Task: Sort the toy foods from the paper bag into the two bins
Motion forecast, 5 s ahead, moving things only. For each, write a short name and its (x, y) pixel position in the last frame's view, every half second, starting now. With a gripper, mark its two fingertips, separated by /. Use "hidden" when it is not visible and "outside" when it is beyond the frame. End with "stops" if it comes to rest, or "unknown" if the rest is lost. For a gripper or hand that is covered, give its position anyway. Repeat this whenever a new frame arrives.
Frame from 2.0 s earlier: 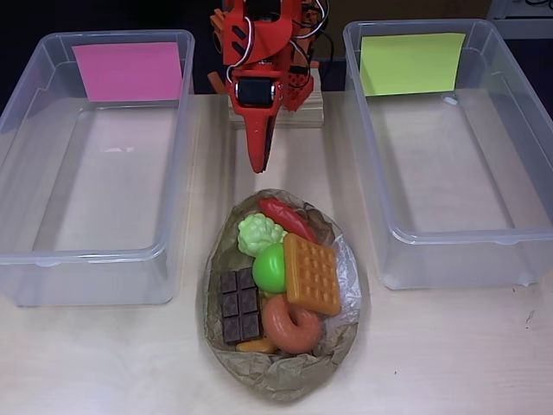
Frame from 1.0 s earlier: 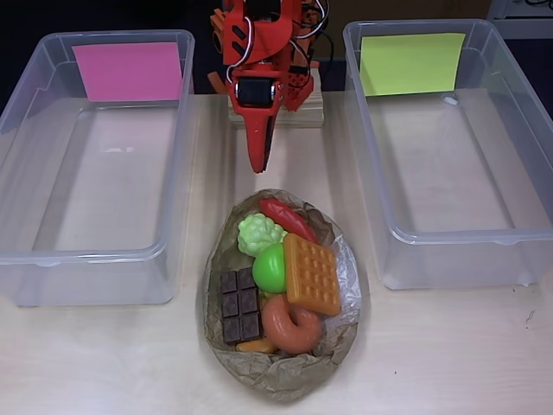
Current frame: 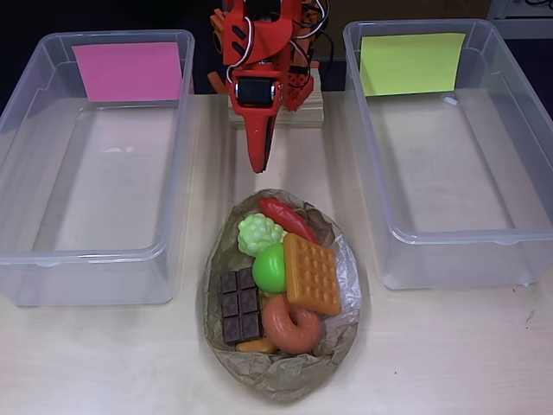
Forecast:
orange toy waffle: (312, 274) (312, 274) (312, 274) (312, 274) (312, 274) (312, 274) (312, 274) (313, 276) (315, 277) (320, 277) (324, 242)
gripper: (259, 170)/(259, 170) (259, 160)/(259, 165) (266, 160)/(267, 161) (291, 230)/(291, 230) (352, 277)/(352, 277) (299, 273)/(289, 275) (310, 259)/(265, 266) (326, 271)/(281, 280) (327, 290)/(304, 295) (325, 282)/(321, 283) (331, 247)/(326, 248)

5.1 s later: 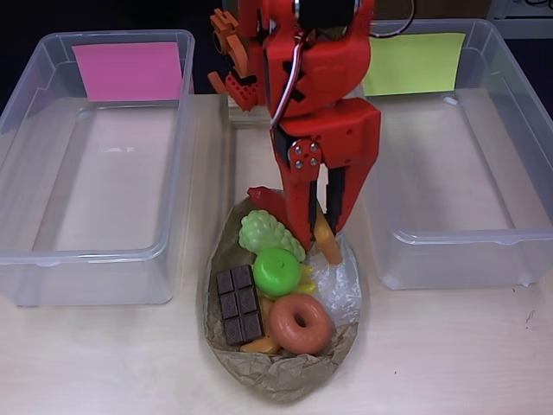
orange toy waffle: (325, 233) (391, 131) (447, 95) (460, 188) (463, 207) stops
green toy apple: (276, 271) (276, 271) (276, 271) (276, 271) (276, 271) (276, 271) (277, 271) (277, 271) (277, 271) (282, 265) (289, 249)
gripper: (330, 234)/(326, 235) (393, 124)/(389, 125) (450, 99)/(446, 100) (469, 119)/(442, 122) (466, 114)/(435, 119) (399, 157)/(375, 164) (335, 234)/(294, 253) (306, 258)/(254, 279) (314, 266)/(261, 288) (303, 272)/(257, 291) (309, 251)/(267, 269)

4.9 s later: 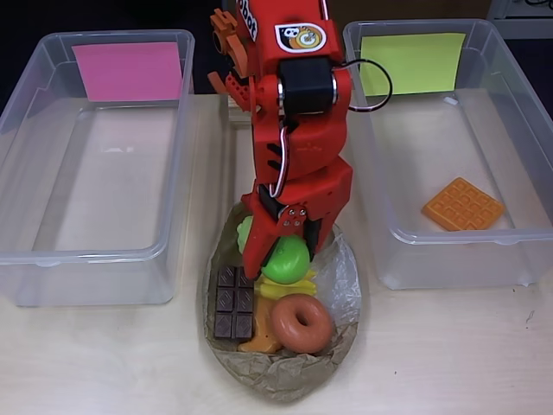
green toy apple: (285, 259) (236, 201) (142, 138) (79, 112) (80, 119) (76, 151) (73, 156) stops
gripper: (306, 257)/(264, 275) (285, 195)/(240, 211) (170, 137)/(121, 133) (98, 133)/(56, 117) (114, 132)/(63, 109) (123, 125)/(67, 98) (189, 173)/(129, 169) (267, 217)/(219, 228) (310, 282)/(264, 298) (345, 294)/(278, 322) (334, 323)/(274, 358)

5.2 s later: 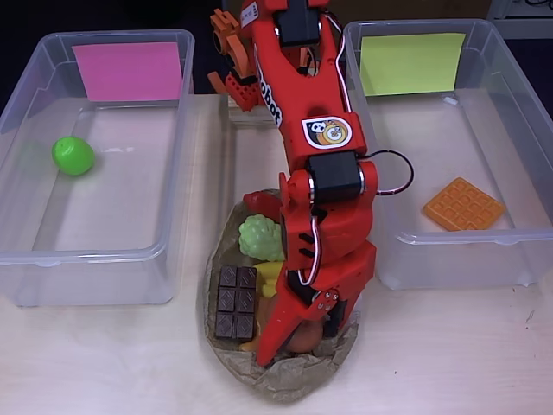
brown toy donut: (295, 322) (292, 304) (290, 287) (293, 272) (292, 211) (357, 100) (397, 102) (418, 142) (432, 166) (426, 170) (426, 170)
toy chocolate bar: (236, 303) (238, 305) (241, 308) (248, 307) stops
gripper: (333, 331)/(276, 367) (325, 314)/(267, 343) (321, 291)/(265, 313) (324, 284)/(275, 303) (326, 224)/(277, 246) (380, 101)/(337, 119) (473, 77)/(431, 88) (484, 85)/(425, 97) (480, 95)/(417, 110) (427, 141)/(372, 171) (296, 234)/(239, 250)

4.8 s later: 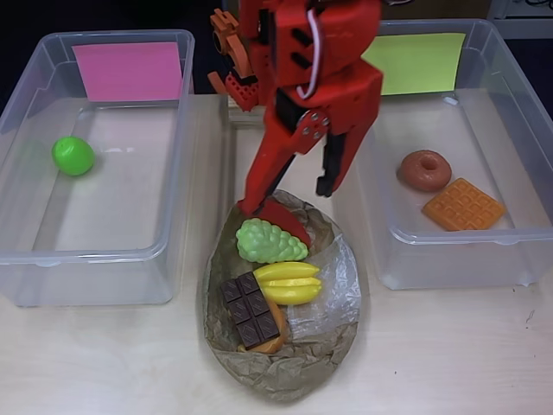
toy chocolate bar: (250, 310) (250, 310) (251, 316) (261, 311) (263, 279) (258, 219) (359, 142) (409, 66) (377, 115) (379, 122) (379, 122)
gripper: (325, 194)/(266, 214) (283, 268)/(237, 281) (279, 295)/(235, 312) (274, 303)/(251, 313) (281, 283)/(259, 293) (267, 226)/(242, 236) (363, 141)/(342, 150) (425, 65)/(404, 66) (425, 60)/(381, 57) (444, 65)/(393, 66) (407, 110)/(346, 125)

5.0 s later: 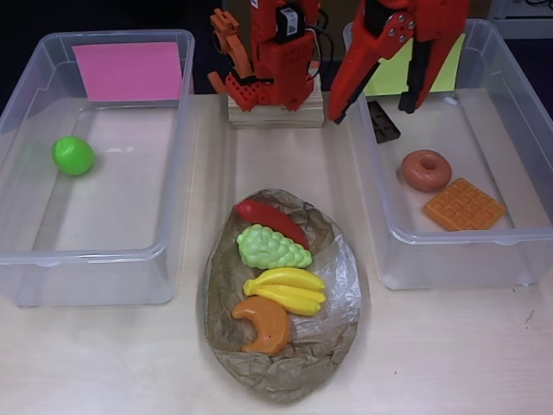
yellow toy banana bunch: (287, 290) (287, 290) (287, 290) (287, 290) (287, 291) (289, 291) (289, 285) (284, 276) (253, 248) (194, 179) (152, 148)
orange toy croissant: (264, 325) (264, 325) (264, 325) (264, 325) (264, 325) (272, 319) (281, 313) (277, 315) (285, 314) stops
gripper: (407, 110)/(346, 125) (324, 196)/(264, 213) (310, 269)/(251, 292) (330, 247)/(274, 270) (341, 278)/(288, 302) (329, 279)/(288, 298) (324, 276)/(306, 284) (322, 266)/(310, 273) (293, 244)/(281, 251) (227, 162)/(211, 166) (167, 124)/(143, 121)

